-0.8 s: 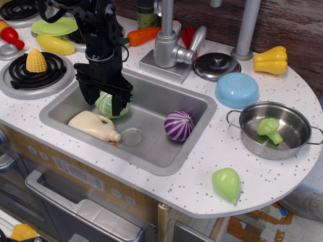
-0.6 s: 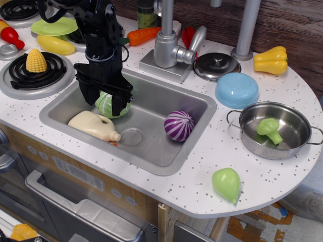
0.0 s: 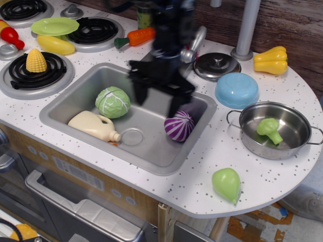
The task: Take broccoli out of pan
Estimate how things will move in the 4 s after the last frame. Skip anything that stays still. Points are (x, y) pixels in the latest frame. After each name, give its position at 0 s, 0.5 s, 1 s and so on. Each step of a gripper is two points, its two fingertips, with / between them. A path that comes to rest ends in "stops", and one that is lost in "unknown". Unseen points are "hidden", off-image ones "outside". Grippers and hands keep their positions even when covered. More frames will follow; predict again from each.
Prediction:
green toy broccoli: (270, 130) (270, 130) (270, 130) (270, 130) (267, 129) (264, 125) (255, 125) (235, 133) (215, 141)
black gripper: (140, 103)/(171, 116) (222, 81)/(259, 93) (247, 100)/(284, 112) (252, 116)/(288, 127) (245, 127)/(281, 137) (246, 127)/(276, 136) (238, 130)/(265, 138) (218, 138)/(245, 147) (198, 146)/(225, 155)

